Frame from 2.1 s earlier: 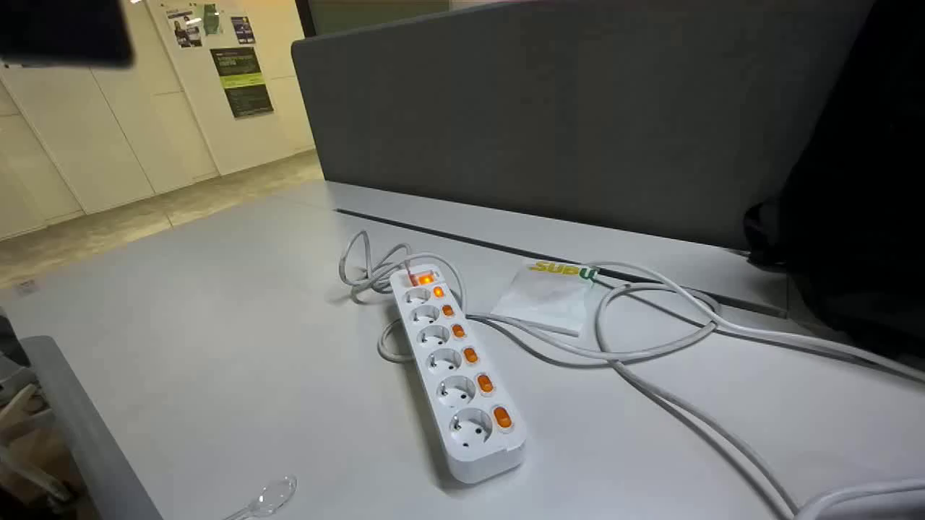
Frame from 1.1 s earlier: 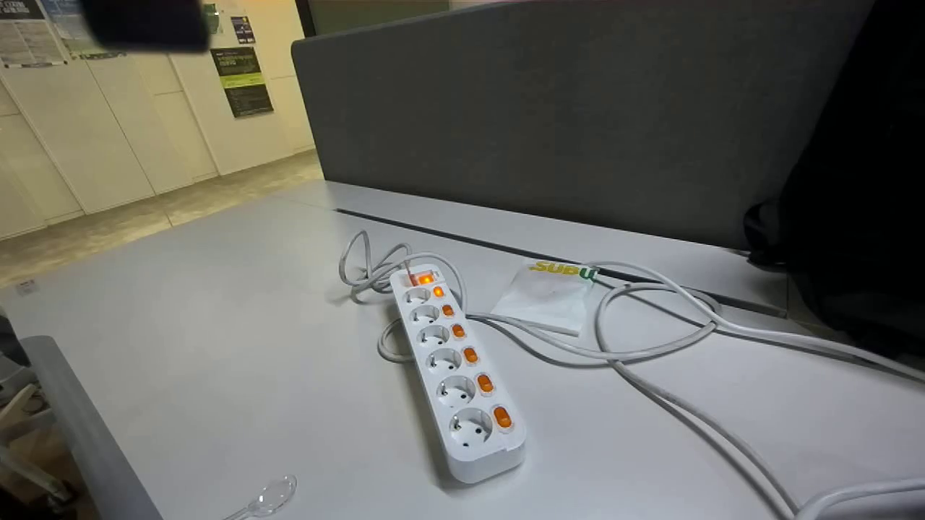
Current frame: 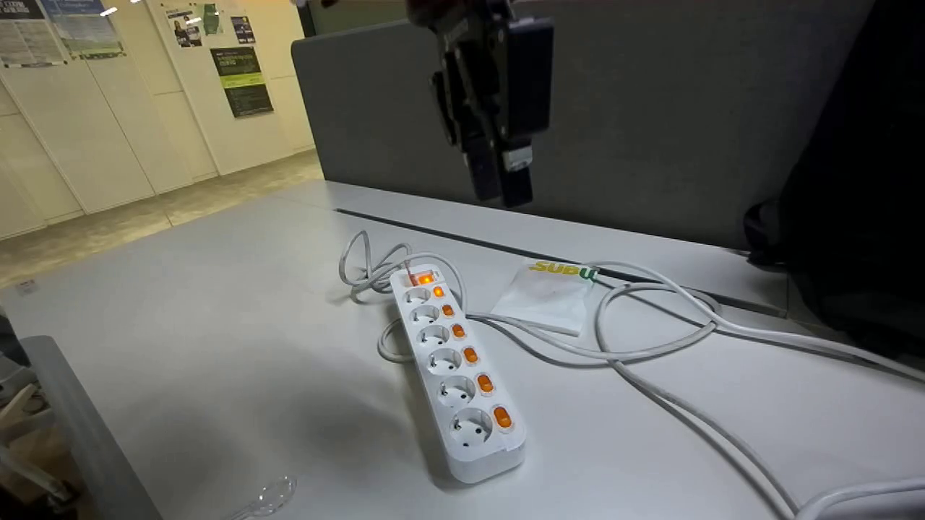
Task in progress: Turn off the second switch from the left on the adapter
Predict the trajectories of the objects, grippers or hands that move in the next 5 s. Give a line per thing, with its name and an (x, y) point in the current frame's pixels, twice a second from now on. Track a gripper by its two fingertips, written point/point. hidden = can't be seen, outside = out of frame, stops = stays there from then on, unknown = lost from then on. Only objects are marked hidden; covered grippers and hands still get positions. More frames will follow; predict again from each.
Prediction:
gripper: (521, 203)/(491, 197) (470, 242)/(469, 242) (464, 253)/(463, 253) (464, 254)/(464, 254) (460, 267)/(460, 267) (437, 272)/(437, 272) (438, 273)/(438, 272) (448, 282)/(448, 282) (444, 291)/(444, 290) stops

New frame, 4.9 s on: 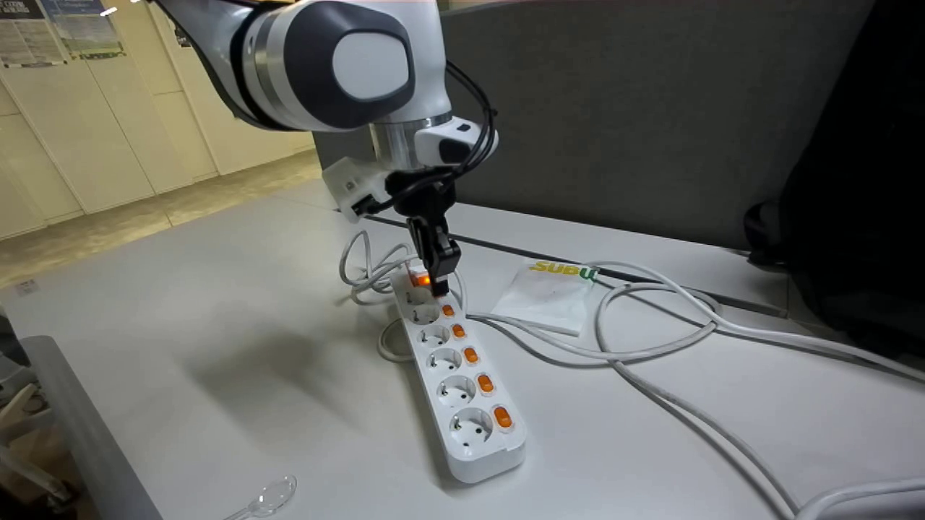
gripper: (442, 293)/(442, 292) (444, 287)/(444, 287) (444, 287)/(443, 286) (445, 288)/(444, 288) (458, 291)/(458, 290) (462, 289)/(462, 289) (447, 286)/(447, 286) (443, 284)/(442, 284) stops

